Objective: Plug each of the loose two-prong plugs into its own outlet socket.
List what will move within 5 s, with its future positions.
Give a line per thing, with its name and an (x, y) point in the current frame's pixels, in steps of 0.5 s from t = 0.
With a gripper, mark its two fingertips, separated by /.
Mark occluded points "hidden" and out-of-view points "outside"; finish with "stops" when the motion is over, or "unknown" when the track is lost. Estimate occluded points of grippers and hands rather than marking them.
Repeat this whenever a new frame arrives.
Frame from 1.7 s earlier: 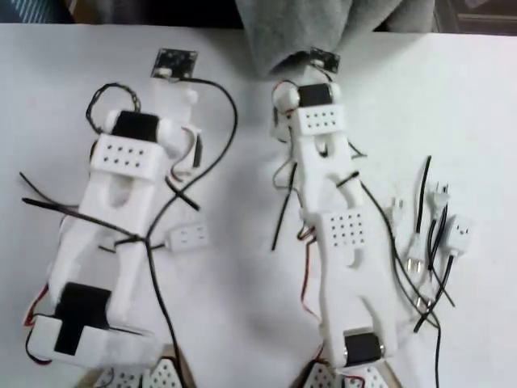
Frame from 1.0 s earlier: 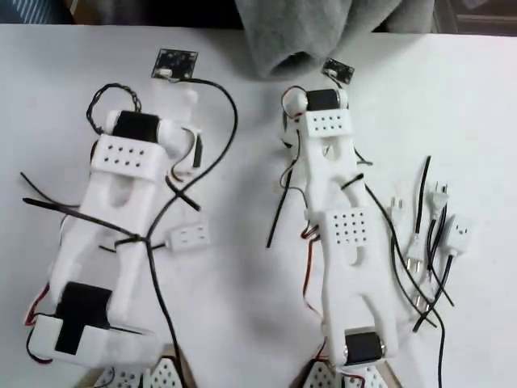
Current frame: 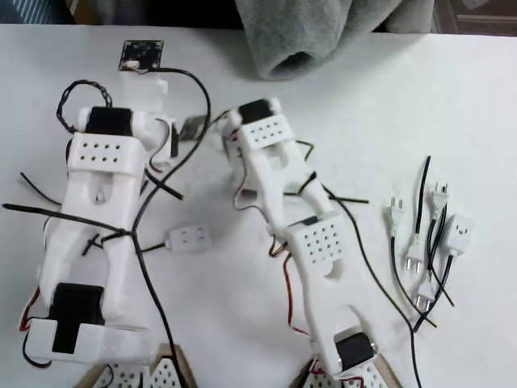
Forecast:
white plug with short bent black cord: (144, 162) (150, 162) (157, 162) (217, 167) (246, 178) (242, 175) (242, 176) (242, 177) (242, 178) stops
left gripper: (132, 151)/(148, 153) (139, 150)/(155, 152) (145, 148)/(162, 150) (207, 159)/(222, 165) (234, 178)/(249, 185) (232, 181)/(246, 186) (230, 184)/(245, 188) (230, 185)/(245, 188) stops
right gripper: (255, 181)/(250, 208) (276, 156)/(268, 183) (297, 132)/(286, 158) (352, 120)/(338, 143) (380, 115)/(366, 136) stops

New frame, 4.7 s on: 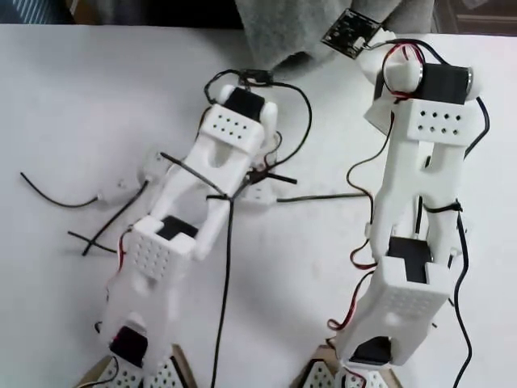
white plug with short bent black cord: (242, 179) (241, 182) (241, 186) (236, 186) (238, 185) (239, 184) (240, 184) (238, 185) (233, 188) stops
left gripper: (229, 188)/(245, 189) (229, 190)/(244, 192) (229, 192)/(244, 194) (226, 192)/(242, 194) (226, 188)/(247, 190) (172, 156)/(198, 156) (115, 136)/(143, 134) (103, 182)/(126, 177) (103, 191)/(120, 187) stops
right gripper: (381, 115)/(367, 136) (381, 115)/(366, 136) (380, 115)/(365, 136) (381, 116)/(366, 137) (383, 116)/(368, 137) (379, 114)/(365, 135) (368, 113)/(351, 133) (328, 126)/(304, 142) (288, 166)/(268, 185) (273, 175)/(261, 198) (257, 183)/(253, 212)

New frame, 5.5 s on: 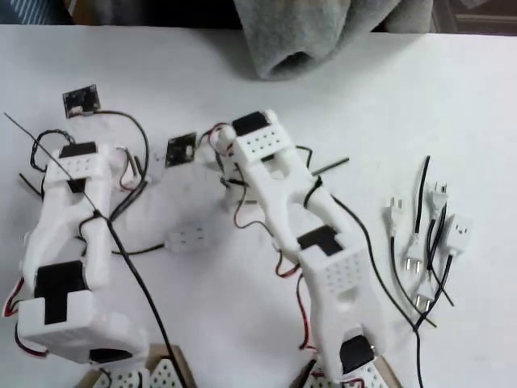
white outlet socket with straight black cord: (257, 192) (249, 189) (249, 185) (266, 162) (283, 138) (297, 120) stops
white plug with short bent black cord: (229, 186) (212, 186) (205, 168) (233, 143) (261, 117) (284, 97) stops
white outlet socket with curved black cord: (453, 247) (453, 247) (453, 247) (453, 247) (453, 247) (453, 247) hidden hidden hidden hidden (432, 214)
right gripper: (250, 179)/(246, 208) (239, 178)/(234, 213) (246, 171)/(240, 200) (286, 147)/(273, 171) (326, 122)/(307, 142) (366, 111)/(342, 126) (409, 151)/(385, 159) (452, 191)/(427, 193) (474, 224)/(449, 218) (478, 220)/(453, 210) (444, 191)/(418, 188)

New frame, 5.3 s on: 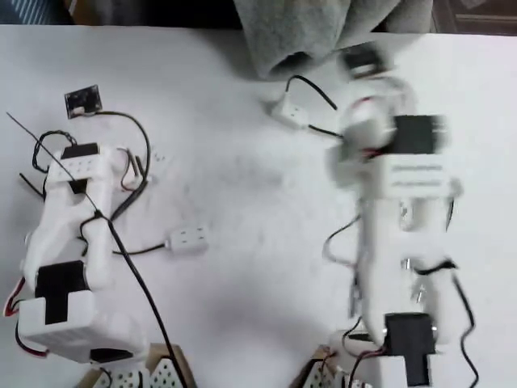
white outlet socket with curved black cord: (362, 222) (317, 228) (273, 234) (268, 233) (268, 233) (277, 228) (284, 225) (284, 225) (284, 225) (286, 223) (300, 218)
right gripper: (374, 188)/(346, 192) (322, 196)/(297, 209) (270, 205)/(248, 225) (278, 203)/(259, 224) (277, 206)/(257, 226) (290, 205)/(270, 225) (311, 191)/(292, 210) (269, 202)/(248, 221) (326, 183)/(306, 200) (290, 193)/(271, 211) (306, 186)/(287, 203)

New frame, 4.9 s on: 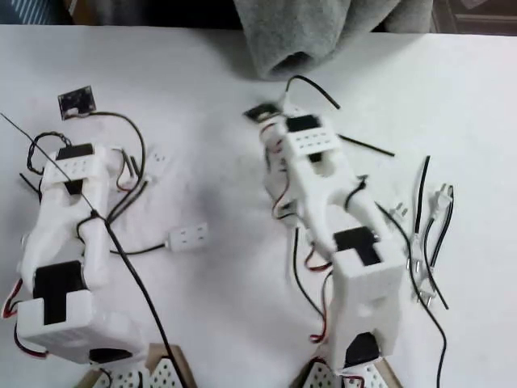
white outlet socket with curved black cord: (297, 218) (309, 216) (306, 214) (291, 207) (278, 197) (275, 191) stops
white two-prong plug with black cord: (435, 216) (435, 216) (435, 216) (435, 216) (435, 216) (435, 216) (435, 216) (435, 216) (433, 210) (431, 203) hidden
right gripper: (301, 190)/(283, 207) (328, 171)/(305, 186) (314, 191)/(285, 198) (306, 191)/(279, 192) (298, 189)/(274, 181) (295, 185)/(271, 170) (425, 181)/(402, 157) (439, 212)/(418, 189) (437, 185)/(418, 168) (436, 159)/(418, 147) (436, 175)/(418, 164)

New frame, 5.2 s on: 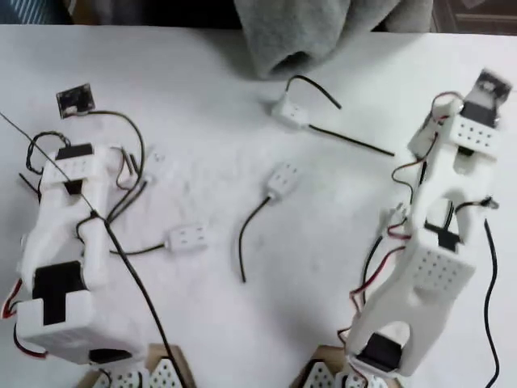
white two-prong plug with black cord: hidden (439, 200) (438, 185) hidden hidden hidden (99, 183) stops
white two-prong plug with black cord: (417, 231) hidden hidden hidden hidden (157, 185) (151, 195) stops
left gripper: (98, 190)/(115, 186) (98, 190)/(115, 186) (98, 190)/(115, 186) (98, 190)/(115, 186) (75, 195)/(92, 189) (50, 202)/(66, 193) (55, 188)/(72, 179) (58, 159)/(75, 150) (76, 151)/(93, 143) (81, 151)/(101, 142) (63, 164)/(89, 153)
right gripper: (436, 183)/(418, 173) (445, 189)/(428, 183) (443, 166)/(429, 163) (426, 118)/(413, 114) (287, 123)/(276, 126) (191, 136)/(176, 147) (293, 105)/(266, 115) (370, 118)/(340, 121) (372, 137)/(344, 139) (369, 154)/(342, 155) (355, 165)/(330, 166)

